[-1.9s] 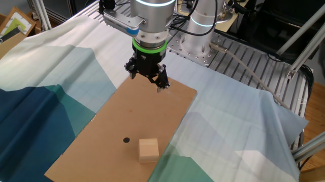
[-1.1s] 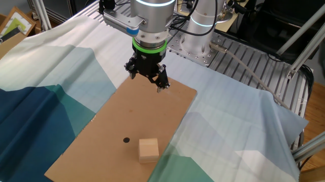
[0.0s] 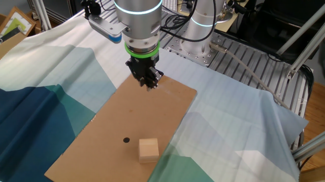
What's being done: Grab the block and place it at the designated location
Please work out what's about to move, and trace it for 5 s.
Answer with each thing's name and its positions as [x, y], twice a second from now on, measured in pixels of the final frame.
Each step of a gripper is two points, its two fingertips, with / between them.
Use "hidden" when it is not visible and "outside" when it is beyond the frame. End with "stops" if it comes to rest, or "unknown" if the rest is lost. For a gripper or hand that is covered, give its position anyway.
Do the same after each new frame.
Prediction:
black robot gripper: [142, 86]/[148, 90] [144, 87]/[146, 89] [145, 87]/[147, 88] [148, 92]/[150, 93] [148, 100]/[150, 101] [148, 107]/[149, 109] [147, 115]/[149, 117] [146, 116]/[148, 118] stops

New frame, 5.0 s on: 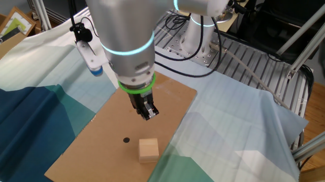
black robot gripper: [145, 117]/[147, 119] [145, 116]/[146, 118] [146, 117]/[147, 119] [147, 119]/[148, 121] [148, 120]/[148, 122] [148, 136]/[148, 140] [148, 136]/[149, 144] [148, 136]/[149, 147] [148, 136]/[150, 148] [150, 133]/[152, 153] [151, 133]/[152, 154]

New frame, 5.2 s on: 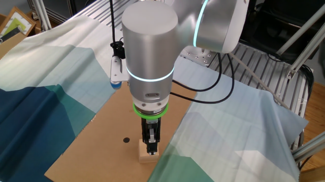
black robot gripper: [151, 132]/[152, 155] [150, 133]/[152, 156] [150, 133]/[152, 157] [150, 134]/[152, 157] [149, 135]/[152, 158] [149, 136]/[153, 159] [149, 138]/[154, 161] [150, 139]/[154, 163] [150, 143]/[154, 166] stops

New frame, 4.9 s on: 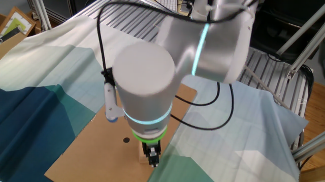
wooden block: [149, 150] [148, 151] [148, 150] [147, 149] [146, 149] [142, 149] [139, 148] [136, 147] [136, 147] [129, 145] [124, 145]
black robot gripper: [150, 143]/[154, 166] [149, 144]/[152, 165] [149, 144]/[152, 163] [148, 143]/[153, 161] [146, 143]/[153, 160] [140, 142]/[151, 157] [135, 140]/[148, 154] [129, 139]/[145, 151] [129, 139]/[145, 151] [123, 137]/[139, 149] [117, 136]/[133, 148]

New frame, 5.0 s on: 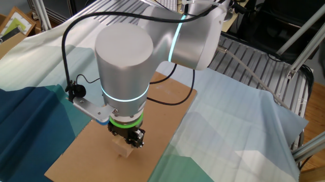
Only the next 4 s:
black robot gripper: [117, 136]/[133, 148] [117, 136]/[133, 148] [116, 135]/[132, 148] [118, 134]/[134, 146] [117, 136]/[133, 148] [117, 136]/[134, 149] [118, 138]/[142, 154] stops

